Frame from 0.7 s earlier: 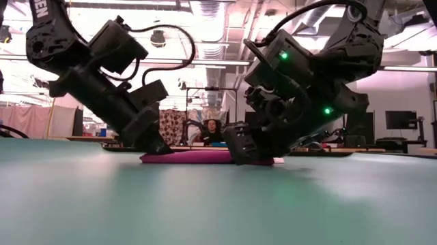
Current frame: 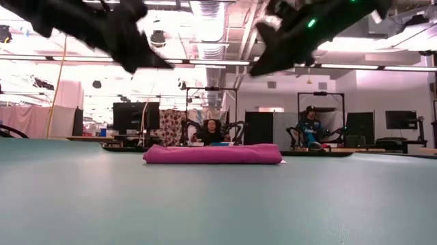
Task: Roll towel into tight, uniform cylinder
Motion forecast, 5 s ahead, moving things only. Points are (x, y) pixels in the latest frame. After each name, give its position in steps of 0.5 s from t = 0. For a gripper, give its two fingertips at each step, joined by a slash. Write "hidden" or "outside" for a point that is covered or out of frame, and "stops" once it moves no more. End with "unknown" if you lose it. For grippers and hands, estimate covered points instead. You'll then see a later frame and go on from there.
robot's left gripper: (176, 74)/(176, 74) (129, 9)/(129, 9) (123, 27)/(123, 27) (120, 60)/(120, 60) (119, 61)/(119, 61) (121, 76)/(121, 76) stops
robot's right gripper: (248, 79)/(249, 79) (307, 23)/(307, 24) (344, 21)/(344, 22) (343, 54)/(343, 55) (337, 78)/(337, 78) (337, 80)/(337, 82) stops

